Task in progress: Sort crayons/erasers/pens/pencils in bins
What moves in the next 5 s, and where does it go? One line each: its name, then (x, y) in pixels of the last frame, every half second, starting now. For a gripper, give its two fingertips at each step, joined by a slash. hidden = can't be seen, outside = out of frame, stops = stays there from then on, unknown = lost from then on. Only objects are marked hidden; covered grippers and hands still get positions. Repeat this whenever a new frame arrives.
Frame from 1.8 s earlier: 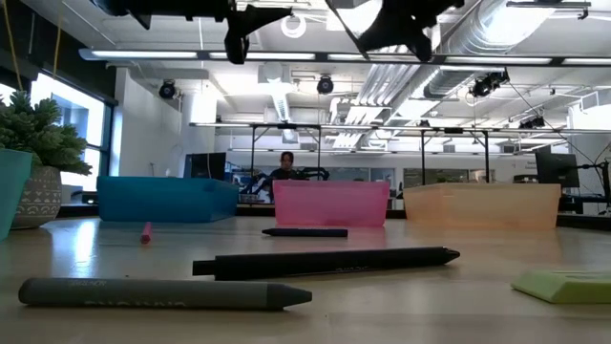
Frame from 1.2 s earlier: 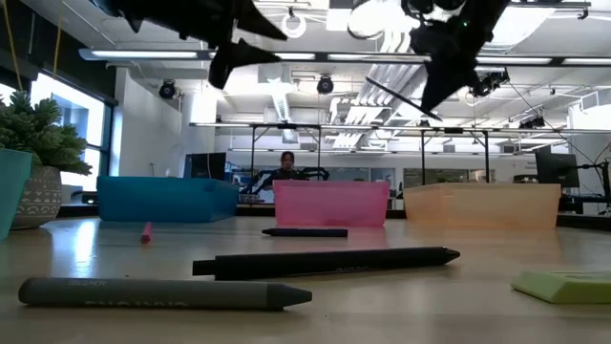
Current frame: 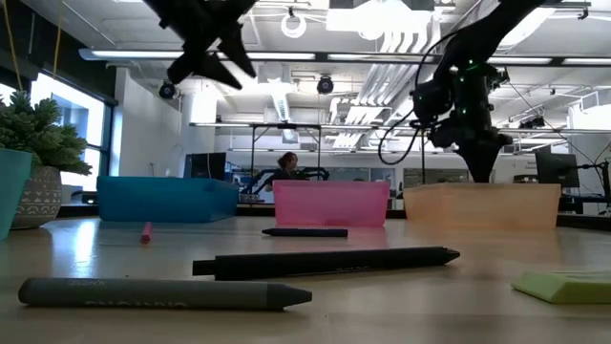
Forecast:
robot's left gripper: (243, 85)/(255, 75) (227, 104)/(241, 93) (217, 121)/(232, 110) (193, 122)/(210, 110) (220, 107)/(237, 92) (274, 50)/(284, 35) (301, 90)/(309, 81) (304, 153)/(310, 149) (298, 207)/(302, 208) (293, 241)/(296, 245) (293, 245)/(294, 245)
robot's right gripper: (481, 186)/(481, 186) (485, 199)/(487, 198) (486, 198)/(489, 197) (467, 161)/(470, 162) (459, 152)/(461, 152) (460, 152)/(462, 153) (460, 152)/(462, 153) (459, 152)/(461, 152) (457, 152)/(459, 152) (457, 152)/(459, 152) (466, 153)/(467, 153)

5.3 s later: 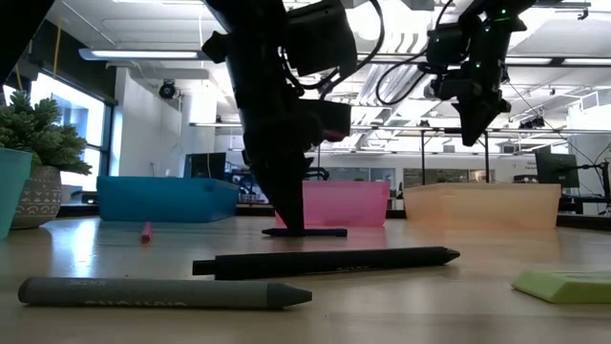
dark blue crayon: (305, 232) (284, 208) (216, 124) hidden hidden hidden hidden hidden hidden hidden hidden
robot's left gripper: (295, 236)/(296, 236) (279, 209)/(279, 209) (213, 129)/(213, 129) (30, 70)/(30, 69) outside outside outside outside (67, 69)/(83, 57) (138, 77)/(141, 70) (177, 69)/(175, 60)
robot's right gripper: (466, 146)/(468, 147) (467, 144)/(468, 144) (465, 144)/(466, 144) (463, 143)/(465, 144) (458, 142)/(460, 143) (454, 141)/(456, 142) (447, 138)/(448, 139) (436, 132)/(437, 133) (441, 123)/(442, 125) (457, 107)/(460, 110) (492, 84)/(496, 90)

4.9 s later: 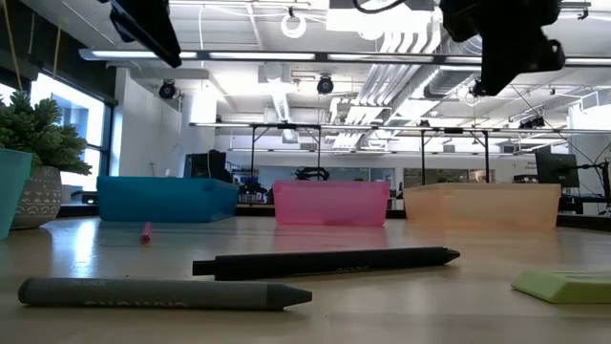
green eraser: (571, 287) (571, 287) (571, 287) (571, 287) (571, 287) (571, 287) (571, 287) (570, 286) (558, 264) (483, 162) (369, 100)
robot's left gripper: (180, 68)/(179, 59) (155, 71)/(161, 56) (148, 70)/(156, 53) (152, 72)/(161, 56) (152, 72)/(160, 57) (152, 72)/(160, 57) (154, 72)/(162, 57) (155, 73)/(164, 58) (140, 69)/(149, 52) (145, 71)/(153, 54) (150, 71)/(158, 55)
robot's right gripper: (489, 92)/(491, 96) (453, 35)/(454, 62) outside (530, 66)/(498, 86) (601, 116)/(518, 144) outside/(553, 242) outside/(555, 285) outside/(585, 299) outside (486, 157)/(478, 159) (369, 96)/(371, 99)

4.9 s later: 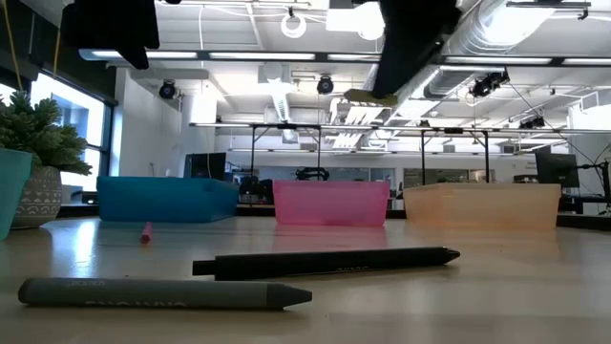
green eraser: (370, 97) (363, 112) hidden hidden hidden hidden hidden hidden hidden hidden hidden
pink pencil: (146, 232) (146, 232) (146, 232) (146, 232) (146, 232) (146, 232) (146, 232) (140, 232) (136, 232) (154, 230) (200, 237)
robot's left gripper: (148, 71)/(156, 54) (155, 72)/(163, 57) (160, 76)/(170, 62) (160, 123)/(187, 113) (153, 165)/(185, 159) (138, 207)/(173, 204) (119, 240)/(156, 240) (120, 247)/(136, 248) (128, 248)/(128, 249) (145, 231)/(145, 231) (208, 220)/(208, 220)
robot's right gripper: (381, 99)/(382, 102) (353, 110)/(357, 111) (348, 128)/(350, 128) (334, 152)/(335, 152) (332, 183)/(333, 183) (330, 184)/(331, 183) (337, 186)/(340, 185) (345, 169)/(348, 169) (372, 151)/(377, 153) (369, 129)/(373, 138) (376, 88)/(380, 98)

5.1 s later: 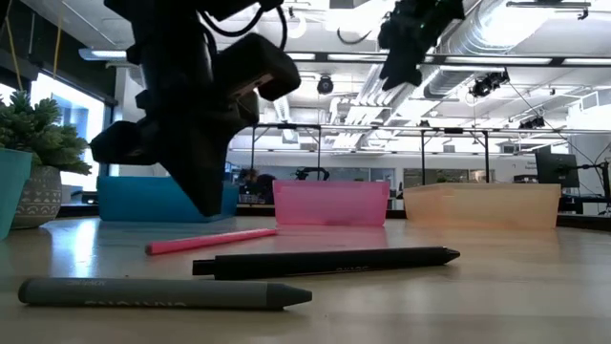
pink pencil: (211, 240) (220, 242) (220, 242) (220, 242) (220, 242) (220, 242) (220, 242) (220, 242) (219, 242) (211, 240) (187, 236)
robot's left gripper: (219, 216)/(219, 216) (234, 212)/(243, 208) (321, 173)/(335, 162) (325, 122)/(329, 119) (296, 143)/(299, 142) (296, 156)/(313, 151) (287, 193)/(302, 191) (281, 211)/(297, 210) (266, 244)/(281, 246) (261, 246)/(265, 248) (266, 244)/(268, 244)
robot's right gripper: (381, 79)/(384, 90) (396, 66)/(399, 76) (401, 66)/(404, 76) (404, 66)/(406, 77) (403, 66)/(406, 77) (402, 66)/(406, 77) (402, 67)/(406, 77) (405, 72)/(410, 82) (404, 72)/(409, 82) (411, 51)/(415, 60) (436, 34)/(439, 48)

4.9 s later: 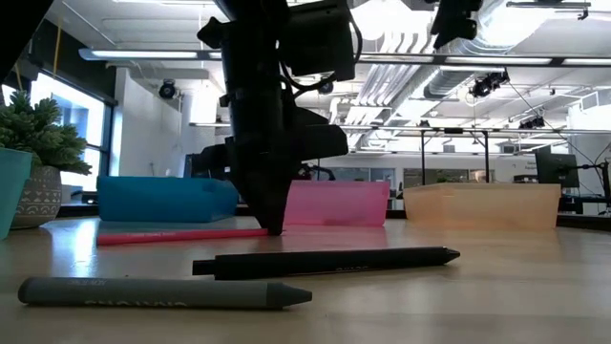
pink pencil: (187, 236) (186, 236) (185, 235) (205, 221) (306, 184) (466, 147) (474, 140) (476, 137) stops
robot's left gripper: (264, 246)/(265, 247) (272, 237)/(273, 237) (275, 234)/(276, 234) (294, 213)/(295, 212) (373, 163)/(374, 161) (428, 95)/(428, 95) (429, 89)/(429, 89) stops
robot's right gripper: (433, 35)/(435, 48) (448, 30)/(451, 50) (470, 40)/(473, 64) (495, 34)/(493, 61) outside/(525, 31) outside (524, 30)/(525, 55) (509, 41)/(502, 62) (510, 81)/(503, 106) (463, 104)/(458, 128) (466, 101)/(459, 129)

